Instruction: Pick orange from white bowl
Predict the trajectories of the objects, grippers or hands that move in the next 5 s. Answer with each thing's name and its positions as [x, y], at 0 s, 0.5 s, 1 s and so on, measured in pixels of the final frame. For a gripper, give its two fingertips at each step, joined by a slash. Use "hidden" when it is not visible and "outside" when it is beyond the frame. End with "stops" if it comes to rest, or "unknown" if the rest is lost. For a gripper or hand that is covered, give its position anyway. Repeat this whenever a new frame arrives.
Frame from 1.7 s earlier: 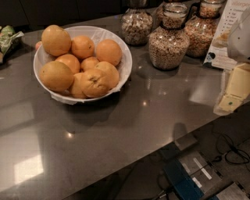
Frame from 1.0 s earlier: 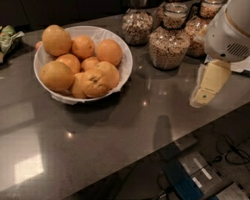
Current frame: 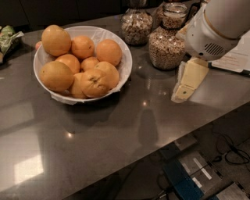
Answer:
large navel orange: [95, 83] [95, 83] [95, 83] [95, 83] [95, 83] [95, 83] [95, 83] [95, 83] [95, 83] [93, 79] [88, 81]
robot gripper with cream fingers: [175, 101]/[177, 36] [141, 96]/[142, 34] [120, 93]/[119, 31] [117, 94]/[116, 32] [96, 106]/[93, 39] [96, 110]/[96, 45] [93, 104]/[95, 56] [91, 96]/[92, 66] [91, 96]/[92, 66] [90, 92]/[90, 62] [89, 72]/[88, 54]

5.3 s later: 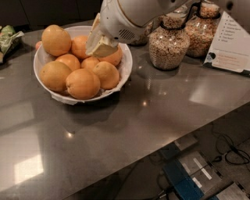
large navel orange: [83, 84] [96, 81] stops
robot gripper with cream fingers: [88, 54]/[87, 48] [89, 52]/[88, 47] [88, 52]/[87, 46] [90, 72]/[88, 48] [88, 85]/[88, 50] [87, 91]/[88, 54] [87, 94]/[89, 59] [89, 98]/[91, 58] [90, 100]/[92, 59] [91, 102]/[93, 63] [90, 99]/[93, 65]

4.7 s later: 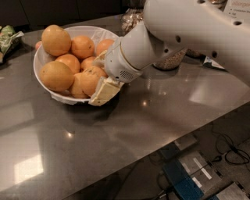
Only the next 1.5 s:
robot gripper with cream fingers: [91, 103]/[94, 64] [90, 98]/[93, 65] [89, 96]/[93, 66] [88, 95]/[90, 64]

